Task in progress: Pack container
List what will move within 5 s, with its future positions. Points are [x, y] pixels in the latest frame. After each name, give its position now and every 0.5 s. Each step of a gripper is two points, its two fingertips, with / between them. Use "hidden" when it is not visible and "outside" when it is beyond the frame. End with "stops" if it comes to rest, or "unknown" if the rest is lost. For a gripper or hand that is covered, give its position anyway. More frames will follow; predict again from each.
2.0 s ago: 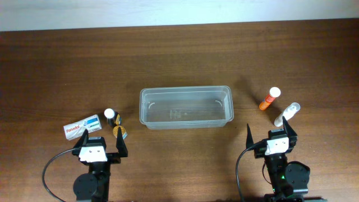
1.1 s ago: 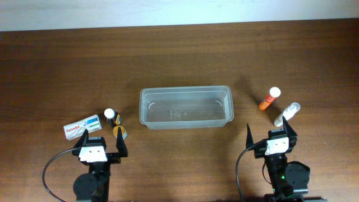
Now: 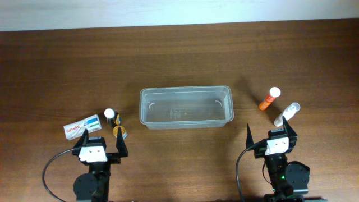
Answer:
orange tube with white cap: [269, 99] [269, 99] [269, 99] [269, 99] [269, 99] [269, 99] [269, 99] [269, 99] [267, 99] [268, 94] [251, 86]
robot's left gripper: [88, 130]/[119, 129] [88, 130]/[119, 129] [87, 130]/[118, 128] [77, 117]/[111, 115] [80, 97]/[113, 96] [89, 98]/[120, 98] stops
robot's right gripper: [249, 125]/[279, 119] [249, 125]/[279, 119] [249, 124]/[278, 119] [263, 115]/[295, 115] [260, 84]/[292, 83] [264, 78]/[291, 82] [255, 90]/[279, 94] [262, 93]/[273, 95] [264, 93]/[270, 94] [269, 85]/[273, 86] [238, 70]/[242, 69]

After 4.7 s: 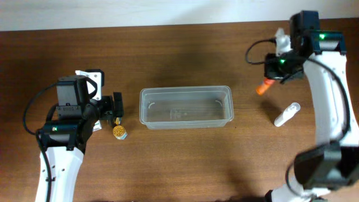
orange tube with white cap: [269, 82] [239, 89] [223, 94] [222, 97] [227, 95] stops
white bottle with clear cap: [287, 114] [287, 114] [287, 114] [287, 114] [287, 114] [287, 114] [287, 114] [286, 114] [281, 111] [269, 97] [243, 103]
robot's right gripper: [264, 73]/[268, 73] [226, 76]/[230, 75] [220, 90]/[224, 88] [215, 95]/[227, 90] [217, 79]/[244, 72] [282, 84]/[310, 97] [282, 103]/[306, 118] [290, 108]/[296, 112] [285, 108]/[288, 109] [272, 93]/[276, 94] [242, 97]/[246, 96]

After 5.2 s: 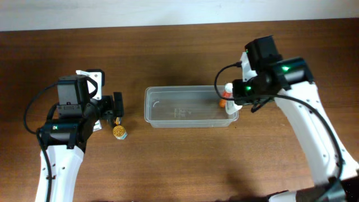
white bottle with clear cap: [235, 104] [230, 109] stops
robot's left gripper: [90, 99]/[120, 98] [90, 99]/[120, 98] [90, 99]/[120, 98] [90, 100]/[121, 99] [99, 108]/[126, 107] [108, 115]/[122, 114] [111, 114]/[119, 114] [120, 83]/[128, 84] [193, 86]/[200, 88] [206, 99]/[214, 101] [206, 98]/[217, 101]
robot's right gripper: [238, 98]/[241, 98] [232, 103]/[235, 102] [227, 105]/[239, 104] [263, 77]/[293, 85] [273, 90]/[300, 102] stops

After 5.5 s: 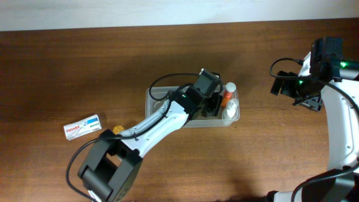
small jar with gold lid: [120, 132] [120, 132] [120, 132] [120, 132] hidden hidden hidden hidden hidden [194, 119] [194, 119]
robot's left gripper: [203, 97]/[220, 103] [123, 86]/[155, 86] [98, 121]/[126, 113] [106, 133]/[131, 125] [115, 134]/[128, 130] [117, 135]/[127, 132] [138, 88]/[150, 87] [188, 104]/[198, 106] [191, 111]/[205, 114] [179, 104]/[199, 107] [78, 103]/[105, 85]

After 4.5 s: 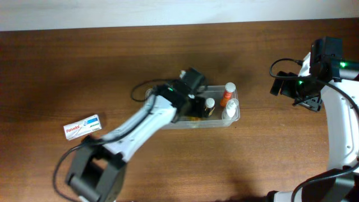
white Panadol box: [82, 127] [82, 127] [82, 127] [82, 127] [82, 128] [81, 125] [88, 116] [133, 100] [178, 84] [180, 78] [177, 77]
robot's left gripper: [179, 104]/[199, 107] [78, 103]/[105, 85] [77, 130]/[83, 103] [83, 135]/[87, 111] [86, 139]/[90, 118] [88, 135]/[90, 123] [83, 119]/[87, 108] [112, 81]/[125, 77] [165, 89]/[178, 100] [163, 87]/[176, 101] [161, 22]/[187, 44]

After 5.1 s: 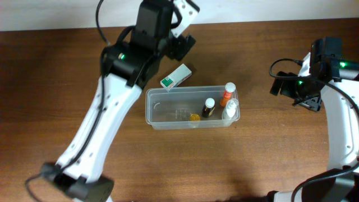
white Panadol box: [176, 77] [176, 77] [176, 78] [176, 78] [176, 78] [174, 71] [173, 64] [170, 66] [178, 101] [176, 110] [174, 116]
robot's left gripper: [163, 13]/[188, 34] [172, 47]/[191, 64] [168, 63]/[186, 78] [167, 73]/[184, 88] [168, 78]/[184, 93] [169, 80]/[177, 88] [168, 64]/[175, 70] [156, 69]/[165, 76] [169, 104]/[176, 111] [166, 114]/[173, 121] [159, 104]/[173, 118]

